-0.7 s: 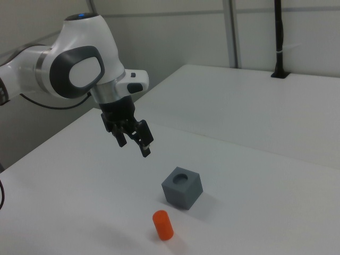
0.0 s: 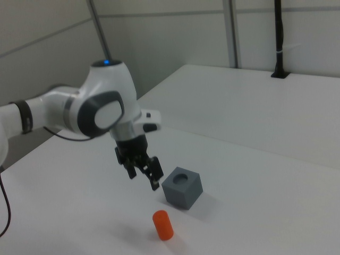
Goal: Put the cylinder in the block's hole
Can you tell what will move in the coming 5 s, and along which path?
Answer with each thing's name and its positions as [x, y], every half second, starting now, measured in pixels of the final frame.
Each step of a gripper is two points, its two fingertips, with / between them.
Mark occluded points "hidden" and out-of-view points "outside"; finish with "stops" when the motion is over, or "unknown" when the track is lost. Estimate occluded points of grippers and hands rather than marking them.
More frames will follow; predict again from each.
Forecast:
orange cylinder: [163, 225] [165, 226] [166, 227] [168, 224] [171, 204] [174, 185] [177, 170] [178, 172] [180, 174] [178, 172] [176, 171]
gripper: [156, 188]/[135, 177] [164, 220]/[143, 211] [173, 229]/[155, 221] [171, 227]/[159, 222] [172, 191]/[160, 187] [173, 172]/[161, 168] [180, 172]/[168, 168] [181, 174]/[169, 171] [183, 175]/[171, 171] [179, 174]/[168, 170] [180, 172]/[168, 169]

